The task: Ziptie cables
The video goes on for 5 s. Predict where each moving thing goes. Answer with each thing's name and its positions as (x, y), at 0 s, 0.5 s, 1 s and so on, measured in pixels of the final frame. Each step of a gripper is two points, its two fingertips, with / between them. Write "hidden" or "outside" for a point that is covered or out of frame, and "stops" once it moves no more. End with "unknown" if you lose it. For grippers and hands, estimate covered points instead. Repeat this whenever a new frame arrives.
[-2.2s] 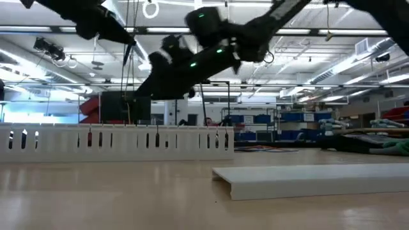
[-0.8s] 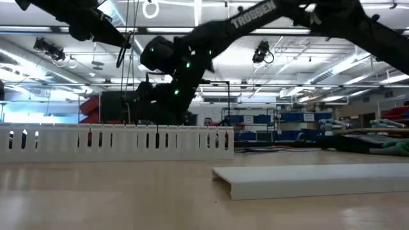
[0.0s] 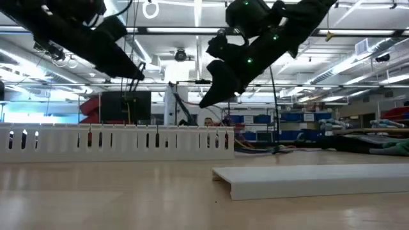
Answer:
black zip tie: (136, 78) (160, 82) (164, 91) (168, 100) (169, 105) (171, 105) (172, 105) (174, 104) (173, 103) (171, 103) (177, 108)
black zip tie: (276, 109) (277, 107) (274, 108) (270, 108) (269, 109) stops
bundle of coloured cables: (218, 135) (216, 135) (213, 138) (209, 140) (208, 142) (209, 142) stops
left gripper: (144, 77)/(142, 80) (168, 80)/(166, 84) (173, 88)/(171, 91) (177, 96)/(175, 99) (177, 102)/(175, 105) (179, 99)/(177, 102) (181, 98)/(180, 101) (183, 97)/(181, 100) (183, 98)/(181, 101) (180, 100)/(177, 103) (173, 108)/(170, 113)
right gripper: (199, 105)/(201, 108) (192, 102)/(195, 105) (188, 98)/(191, 101) (184, 93)/(188, 98) (181, 81)/(186, 91) (181, 69)/(185, 81) (181, 71)/(184, 82) (181, 76)/(184, 84) (183, 81)/(185, 85) (185, 89)/(187, 92) (185, 89)/(187, 92)

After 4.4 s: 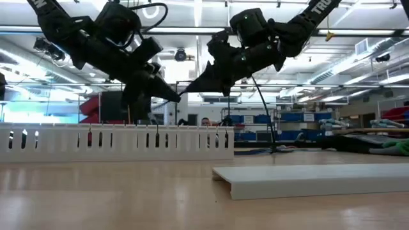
black zip tie: (170, 102) (176, 107) (182, 113) (181, 112) (180, 110) (179, 109) (179, 109) (180, 110) (182, 112) (186, 117) (190, 123)
left gripper: (181, 98)/(179, 102) (174, 107)/(171, 111) (167, 115)/(163, 120) (169, 114)/(165, 121) (172, 112)/(168, 120) (171, 114)/(167, 122) (171, 116)/(166, 124) (174, 119)/(171, 125) (177, 122)/(174, 126) stops
right gripper: (185, 89)/(187, 92) (185, 89)/(187, 92) (185, 89)/(187, 93) (183, 86)/(186, 90) (182, 83)/(185, 87) (181, 82)/(184, 86) (181, 81)/(184, 85) (182, 83)/(184, 87) (183, 86)/(186, 90) (190, 96)/(192, 100) (196, 106)/(199, 110)

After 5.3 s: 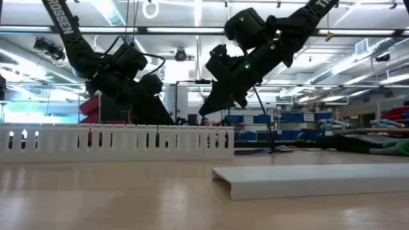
black zip tie: (192, 127) (197, 129) (190, 113) (190, 114) (189, 113) stops
black zip tie: (264, 111) (264, 111) (258, 108) (257, 108) (256, 108) (254, 108) (253, 108) (254, 106) (254, 105) (250, 110) (248, 114)
left gripper: (176, 125)/(173, 128) (173, 112)/(171, 115) (157, 113)/(154, 116) (155, 110)/(153, 116) (166, 100)/(165, 109) (178, 90)/(177, 102) (185, 85)/(185, 98) (187, 89)/(187, 99) (189, 92)/(188, 99) (188, 97)/(187, 103) (188, 101)/(186, 105)
right gripper: (199, 112)/(202, 116) (205, 112)/(208, 116) (186, 88)/(188, 91) (186, 89)/(189, 93) (185, 86)/(187, 90) (183, 83)/(186, 87) (182, 79)/(185, 84) (183, 75)/(186, 79) (184, 70)/(187, 75) (184, 73)/(187, 77) (186, 78)/(188, 83)

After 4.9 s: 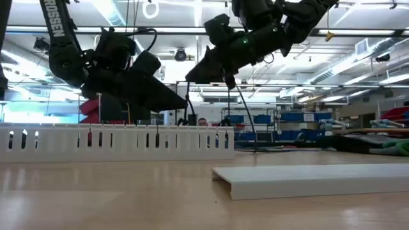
black zip tie: (189, 110) (190, 112) (189, 111) (189, 111) (189, 111) (190, 109) (193, 100) (194, 95) (195, 92) (196, 89) (196, 88)
left gripper: (188, 103)/(186, 107) (190, 96)/(189, 100) (192, 95)/(190, 98) (193, 93)/(191, 97) (195, 95)/(193, 99) (196, 112)/(195, 116) (196, 117)/(194, 120) (191, 119)/(189, 123) (185, 122)/(183, 126) (180, 125)/(176, 129) (180, 125)/(176, 129)
right gripper: (185, 77)/(188, 82) (187, 82)/(190, 86) (186, 80)/(189, 85) (186, 79)/(188, 83) (186, 78)/(188, 82) (188, 78)/(190, 82) (194, 61)/(197, 65) (198, 53)/(200, 56) (201, 47)/(203, 51) (204, 42)/(206, 46) (203, 40)/(206, 44)

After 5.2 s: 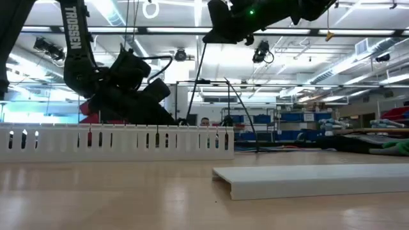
black zip tie: (196, 88) (195, 90) (195, 93) (195, 93) (194, 89) (187, 68) (167, 50) (143, 43) (121, 42) (111, 56) (107, 73)
black zip tie: (245, 112) (245, 113) (244, 114) (242, 110) (236, 98) (230, 70) (216, 54) (201, 49) (183, 59) (174, 65) (174, 69)
bundle of coloured cables: (213, 146) (212, 146) (212, 146) (212, 144) (213, 139) (207, 119) (187, 112) (166, 108) (148, 112) (134, 126) (128, 137)
left gripper: (180, 125)/(176, 129) (178, 126)/(175, 130) (177, 127)/(173, 131) (179, 127)/(176, 130) (187, 123)/(183, 127) (179, 108)/(176, 112) (150, 100)/(146, 104) (121, 93)/(117, 98) (99, 87)/(95, 92) (79, 109)/(74, 114) (72, 127)/(66, 131)
right gripper: (203, 40)/(205, 43) (214, 65)/(216, 68) (225, 90)/(228, 93) (231, 105)/(235, 108) (231, 105)/(235, 108) (225, 82)/(228, 85) (207, 65)/(210, 69) (190, 52)/(193, 57) (172, 57)/(175, 62) (162, 64)/(166, 70) (163, 69)/(167, 75)

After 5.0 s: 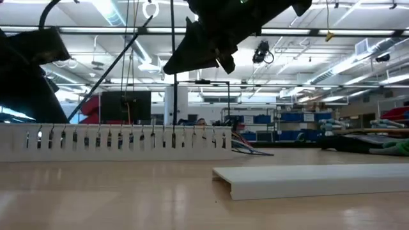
black zip tie: (107, 73) (158, 64) (171, 66) (158, 72) (140, 74) (118, 72) (108, 74) (103, 74) (102, 74) (107, 73) (110, 72)
black zip tie: (174, 69) (197, 76) (207, 83) (203, 81) (199, 78) stops
bundle of coloured cables: (128, 137) (173, 137) (192, 141) (176, 141) (168, 141) stops
white slotted cable duct: (114, 142) (127, 142) (156, 142) stops
left gripper: (72, 127)/(66, 131) (116, 128)/(109, 132) (149, 128)/(142, 132) (131, 128)/(124, 131) (122, 127)/(116, 131) (123, 124)/(118, 128) (118, 117)/(113, 120) (106, 109)/(102, 113) (102, 105)/(98, 109) (108, 104)/(104, 108) (112, 105)/(108, 109)
right gripper: (163, 69)/(167, 75) (195, 99)/(199, 102) (210, 109)/(213, 112) (199, 103)/(202, 106) (192, 98)/(196, 102) (189, 96)/(193, 100) (189, 96)/(193, 100) (190, 97)/(194, 101) (190, 97)/(194, 101) (188, 97)/(192, 100) (186, 94)/(190, 98)

